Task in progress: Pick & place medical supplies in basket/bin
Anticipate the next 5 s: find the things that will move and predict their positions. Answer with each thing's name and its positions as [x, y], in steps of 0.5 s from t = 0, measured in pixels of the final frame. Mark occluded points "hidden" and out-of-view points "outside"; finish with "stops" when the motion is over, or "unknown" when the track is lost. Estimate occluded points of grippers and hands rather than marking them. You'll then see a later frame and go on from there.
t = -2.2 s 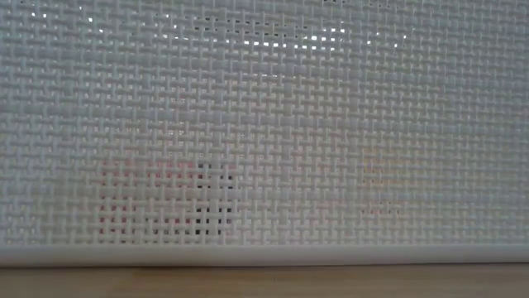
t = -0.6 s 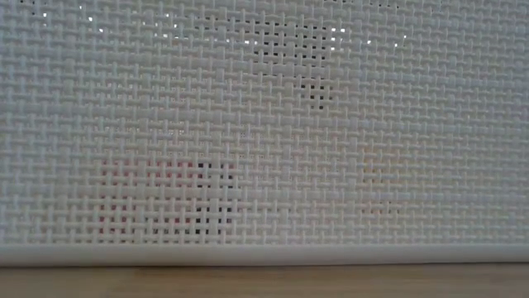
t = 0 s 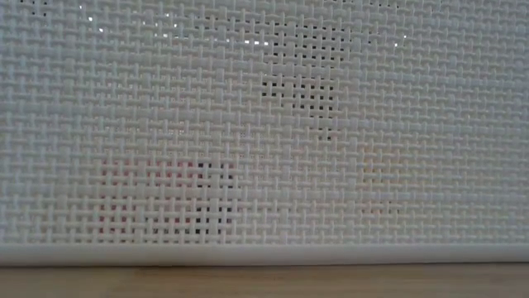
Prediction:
yellow box: [387, 180] [405, 177] stops

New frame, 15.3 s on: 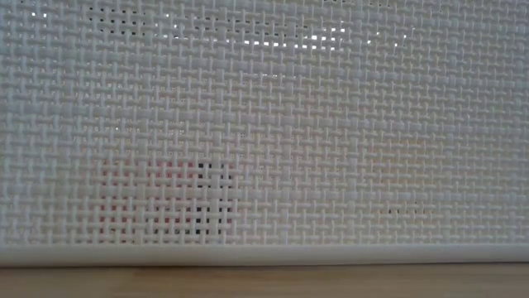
dark package: hidden hidden hidden [100, 97] [86, 149] [83, 159] stops

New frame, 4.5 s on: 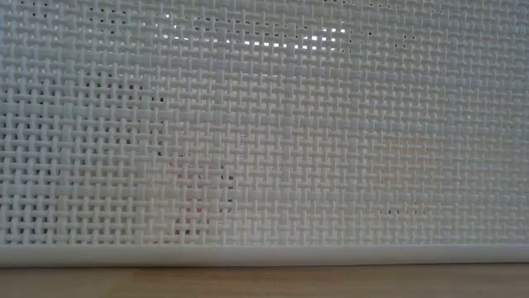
yellow box: [405, 177] [408, 177] [411, 178] [414, 178] [417, 178] [427, 178] [461, 180] [474, 181] stops
red and black box: [167, 199] [171, 199] [176, 199] [180, 199] [184, 199] [197, 199] [243, 200] [273, 200] stops
dark package: [83, 159] [84, 160] [85, 162] [86, 163] [88, 164] [97, 171] [131, 190] [150, 190] stops

